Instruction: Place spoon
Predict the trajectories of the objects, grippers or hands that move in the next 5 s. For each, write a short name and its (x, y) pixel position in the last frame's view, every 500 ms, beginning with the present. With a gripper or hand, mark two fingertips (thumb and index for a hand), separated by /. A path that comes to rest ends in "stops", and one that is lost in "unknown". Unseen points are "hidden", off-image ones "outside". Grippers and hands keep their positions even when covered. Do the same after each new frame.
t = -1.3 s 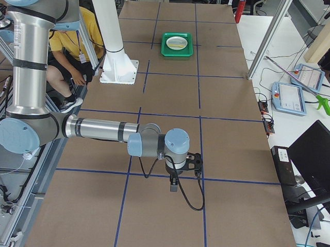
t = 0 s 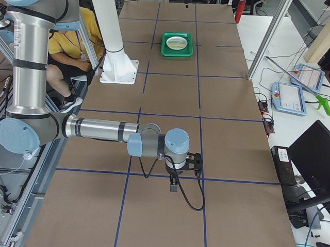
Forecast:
yellow plastic spoon: (177, 44) (177, 44) (177, 44) (177, 44) (177, 44) (177, 44) (180, 44) (180, 46) (177, 50) stops
right gripper: (187, 8)/(187, 7) (184, 26)/(184, 25) (179, 40)/(179, 38) (177, 45)/(177, 44) (177, 46)/(177, 44) (177, 46)/(177, 45) (180, 45)/(180, 44) (179, 47)/(179, 46) (176, 51)/(176, 50) (179, 46)/(179, 44) (183, 39)/(183, 37)
hand on the left: (91, 67)/(91, 71) (89, 74)/(88, 77) (89, 76)/(87, 80) (89, 76)/(88, 80) (89, 77)/(87, 81) (89, 77)/(87, 81) (89, 77)/(87, 81) (89, 77)/(88, 81) (89, 77)/(88, 81) (90, 74)/(89, 78) (91, 71)/(90, 75)
hand on the right: (95, 70)/(95, 74) (92, 75)/(92, 79) (91, 77)/(90, 82) (91, 78)/(90, 82) (91, 77)/(90, 81) (91, 77)/(90, 81) (92, 76)/(91, 80) (92, 75)/(91, 80) (93, 74)/(92, 78) (94, 73)/(93, 77) (95, 72)/(95, 76)

